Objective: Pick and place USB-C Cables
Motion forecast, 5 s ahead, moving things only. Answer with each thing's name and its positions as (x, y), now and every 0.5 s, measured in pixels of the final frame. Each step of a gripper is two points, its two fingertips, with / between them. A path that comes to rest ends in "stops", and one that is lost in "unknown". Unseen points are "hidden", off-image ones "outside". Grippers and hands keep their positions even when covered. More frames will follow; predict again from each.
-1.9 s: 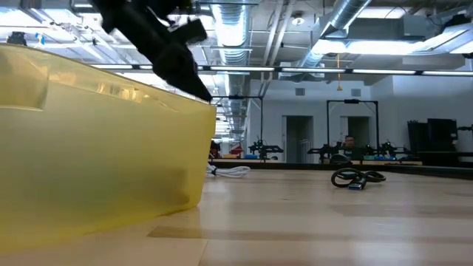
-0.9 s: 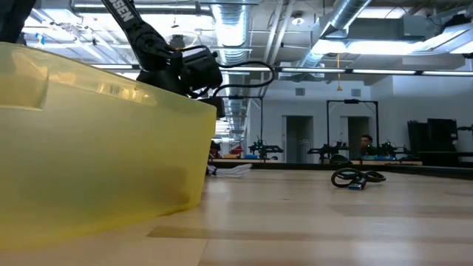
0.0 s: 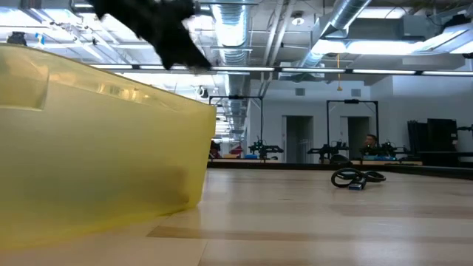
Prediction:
white coiled cable: (202, 71) (153, 16) (136, 1) (158, 3) (177, 1) (191, 2) (198, 10) (173, 22) (102, 36) (59, 44) hidden
robot's left gripper: (207, 69)/(208, 68) (161, 12)/(161, 11) outside outside outside outside (192, 19)/(191, 6) (150, 25)/(147, 7) (141, 26)/(140, 9) (140, 32)/(138, 16) (139, 36)/(138, 21)
robot's right gripper: outside (234, 4)/(240, 14) outside outside outside outside outside outside (76, 21)/(78, 24) (63, 138)/(67, 141) (42, 119)/(70, 143)

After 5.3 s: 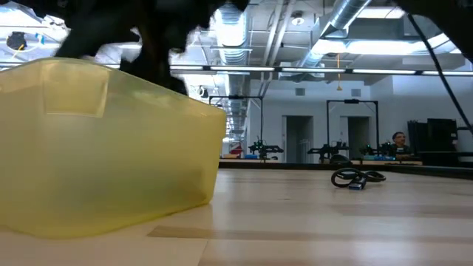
black coiled cable: (358, 179) (358, 179) (358, 179) (362, 179) (365, 180) (336, 153) (284, 108) (186, 30) (169, 1) hidden hidden
robot's left gripper: (138, 38)/(138, 23) (160, 41)/(163, 28) (246, 63)/(256, 56) (335, 109)/(358, 109) (350, 176)/(379, 183) (352, 185)/(355, 186) (271, 104)/(272, 104) (179, 38)/(179, 36) (160, 3)/outside outside outside
robot's right gripper: (58, 63)/(88, 102) outside outside outside outside outside outside outside outside/(268, 4) outside outside/(178, 8)

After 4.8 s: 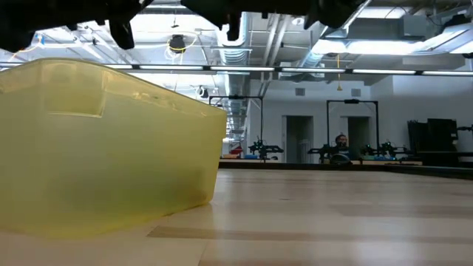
black coiled cable: hidden hidden (171, 3) (173, 5) (186, 4) (216, 15) (180, 52) hidden hidden hidden hidden
robot's left gripper: outside (169, 3)/outside (171, 8)/(171, 5) (172, 14)/(172, 10) (175, 37)/(171, 19) (167, 58)/(168, 44) (149, 55)/(149, 45) (145, 62)/(145, 53) (144, 66)/(144, 57) stops
robot's right gripper: outside/(183, 1) outside/(171, 12) outside/(166, 5) (165, 4)/(165, 4) outside (211, 1)/(211, 2) (171, 33)/(171, 33) (111, 25)/(112, 26) (108, 104)/(110, 107) (106, 102)/(115, 113) (97, 84)/(119, 112)

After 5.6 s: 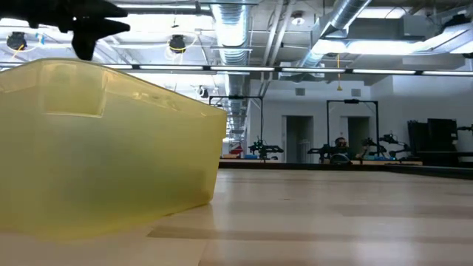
robot's left gripper: (133, 25)/(132, 15) (117, 38)/(115, 29) (120, 64)/(118, 56) (114, 58)/(108, 48) (108, 55)/(99, 44) (108, 55)/(99, 44) (108, 56)/(99, 46) (97, 52)/(84, 41) stops
robot's right gripper: outside outside outside/(326, 7) (358, 26)/(349, 45) (359, 37)/(351, 55) (379, 12)/(371, 29) (367, 64)/(363, 74) (377, 61)/(368, 70) stops

